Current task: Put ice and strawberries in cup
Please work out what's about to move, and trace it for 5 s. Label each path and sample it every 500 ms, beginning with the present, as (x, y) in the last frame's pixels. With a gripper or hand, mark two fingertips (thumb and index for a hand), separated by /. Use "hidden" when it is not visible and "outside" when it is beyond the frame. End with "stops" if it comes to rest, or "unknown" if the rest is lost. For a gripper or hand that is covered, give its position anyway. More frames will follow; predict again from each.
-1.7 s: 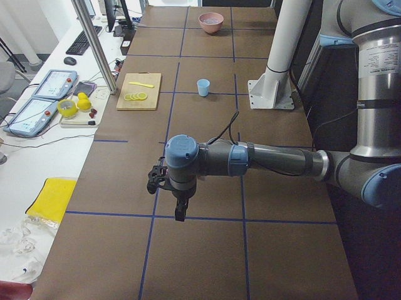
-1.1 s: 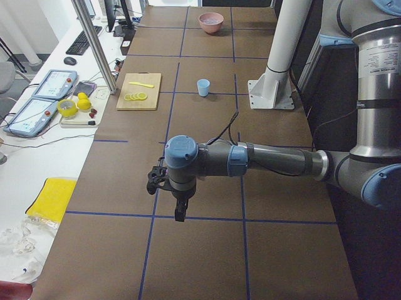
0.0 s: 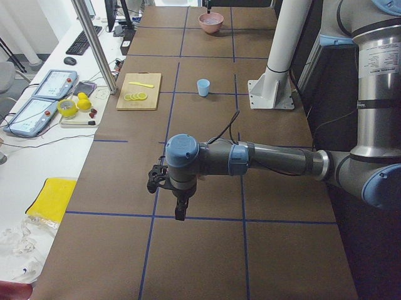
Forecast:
clear ice cube: (208, 22) (208, 22) (208, 22) (208, 22) (208, 21) (208, 21) (208, 20) (202, 23) (197, 25) (196, 38) (200, 59)
robot's right gripper: (204, 10)/(202, 4) (204, 17)/(202, 11) (204, 19)/(202, 14) (203, 19)/(201, 15) (203, 19)/(202, 15) (204, 19)/(203, 16) (203, 17)/(202, 15) (198, 9)/(197, 8) (191, 17)/(191, 15) (191, 37)/(190, 35) (198, 58)/(198, 56)

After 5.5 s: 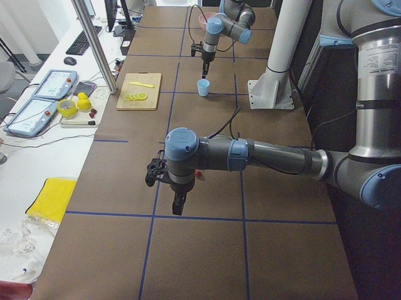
robot's left gripper: (179, 211)/(185, 188) (180, 212)/(186, 189) (181, 213)/(186, 190) (181, 213)/(186, 190) (182, 213)/(187, 190) (182, 213)/(187, 190) (182, 213)/(188, 190) (185, 216)/(190, 192) stops
robot's right gripper: (201, 76)/(201, 74) (202, 81)/(202, 78) (202, 82)/(202, 74) (194, 69)/(194, 60) (192, 46)/(190, 38) (193, 24)/(188, 17) (202, 11)/(194, 6) (209, 13)/(201, 9) (210, 16)/(202, 12) (212, 19)/(204, 15) (212, 20)/(205, 17)

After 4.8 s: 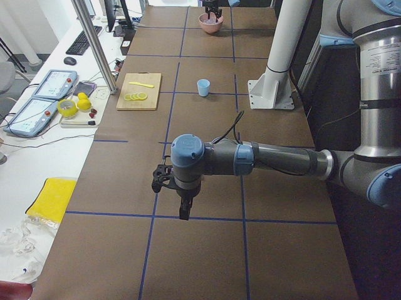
clear ice cube: (214, 22) (214, 22) (213, 22) (212, 21) (207, 17) (202, 26) (197, 46) (201, 65) (204, 76) hidden hidden
robot's right gripper: (212, 19)/(204, 16) (212, 20)/(206, 18) (211, 20)/(207, 18) (210, 19)/(207, 18) (205, 14)/(203, 12) (196, 19)/(195, 17) (193, 43)/(193, 41) (199, 66)/(200, 63) (204, 78)/(204, 75) (204, 79)/(204, 73) (199, 73)/(199, 65)

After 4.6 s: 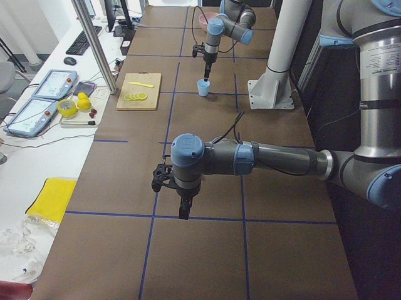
robot's right gripper: (203, 79)/(204, 71) (197, 67)/(197, 59) (194, 42)/(192, 34) (196, 19)/(192, 13) (205, 9)/(200, 4) (206, 12)/(203, 7) (207, 14)/(205, 9) (209, 16)/(207, 12) (209, 17)/(207, 13) (207, 16)/(207, 15) (205, 13)/(204, 12)

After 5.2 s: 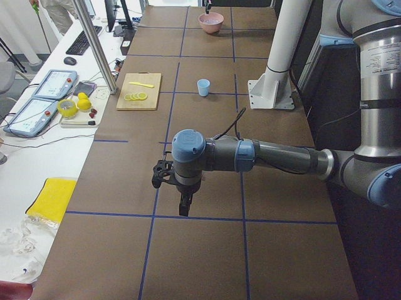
clear ice cube: (207, 14) (200, 26) (196, 38) (199, 55) (202, 71) hidden hidden hidden hidden hidden hidden
hand on the left: (38, 6)/(34, 7) (35, 5)/(32, 6) (34, 4)/(31, 6) (36, 6)/(33, 8) (38, 7)/(35, 10) (37, 10)/(34, 13) (33, 15)/(30, 18) (28, 19)/(26, 23) (25, 22)/(23, 27) (24, 24)/(22, 28) (23, 25)/(21, 29)
robot's left gripper: (186, 213)/(191, 190) (185, 212)/(191, 189) (185, 212)/(190, 189) (185, 212)/(190, 190) (185, 213)/(191, 190) (185, 212)/(190, 190) (184, 212)/(190, 189) (176, 208)/(183, 186) (172, 202)/(181, 181) (171, 195)/(179, 175) (172, 190)/(181, 171)
robot's right gripper: (202, 11)/(202, 9) (195, 15)/(194, 14) (194, 40)/(194, 38) (199, 62)/(199, 60) (202, 75)/(202, 73) (202, 78)/(203, 75) (202, 78)/(202, 70) (189, 63)/(190, 55) (179, 37)/(178, 30) (179, 9)/(176, 2) outside

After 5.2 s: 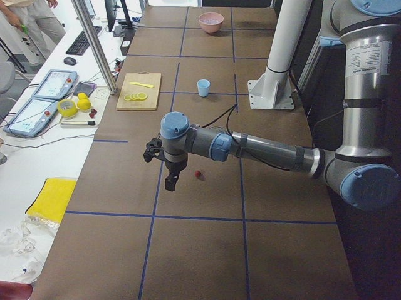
red strawberry: (198, 174) (198, 174) (198, 174) (198, 174) (198, 174) (198, 174) (197, 170) (196, 159) (194, 131) hidden hidden
hand on the left: (23, 26)/(21, 29) (22, 25)/(20, 29) (21, 25)/(19, 29) (20, 26)/(18, 30) (21, 25)/(19, 29) (24, 24)/(21, 28) outside outside (13, 22)/(13, 26) (13, 16)/(13, 21) (13, 11)/(13, 16)
hand on the right: (51, 6)/(54, 7) (50, 5)/(53, 7) (50, 5)/(53, 7) (51, 4)/(54, 6) (50, 4)/(53, 6) (49, 4)/(52, 6) (51, 4)/(55, 6) (54, 1)/(59, 2) outside outside (26, 7)/(29, 16)
robot's left gripper: (173, 189)/(181, 170) (178, 180)/(184, 162) (186, 179)/(190, 163) (191, 181)/(195, 166) (194, 181)/(197, 166) (196, 180)/(199, 167) (197, 176)/(198, 171) (195, 162)/(197, 157) (193, 134)/(195, 129) (198, 104)/(199, 100) (204, 86)/(203, 82)

